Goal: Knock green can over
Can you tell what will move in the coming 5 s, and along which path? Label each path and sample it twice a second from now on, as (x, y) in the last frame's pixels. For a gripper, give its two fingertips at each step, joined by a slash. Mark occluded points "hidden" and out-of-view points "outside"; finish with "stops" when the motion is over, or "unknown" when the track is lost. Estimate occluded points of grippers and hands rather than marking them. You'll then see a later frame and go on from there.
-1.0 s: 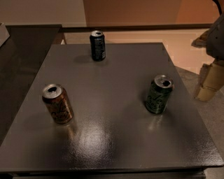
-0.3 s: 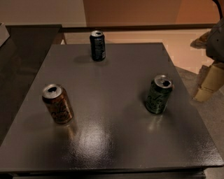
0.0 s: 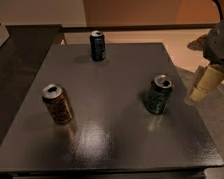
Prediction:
green soda can: (159, 94) (159, 94) (159, 94) (159, 94) (159, 95) (159, 94) (161, 90) (163, 86) (166, 87) (165, 87) (163, 88)
robot gripper: (188, 102)/(188, 47) (179, 104)/(181, 52) (172, 109)/(172, 59) (168, 115)/(164, 66) (162, 112)/(159, 73) (157, 105)/(156, 78) (157, 100)/(157, 75) (157, 95)/(159, 73) (160, 96)/(160, 74) (160, 97)/(159, 75) (157, 99)/(157, 77)

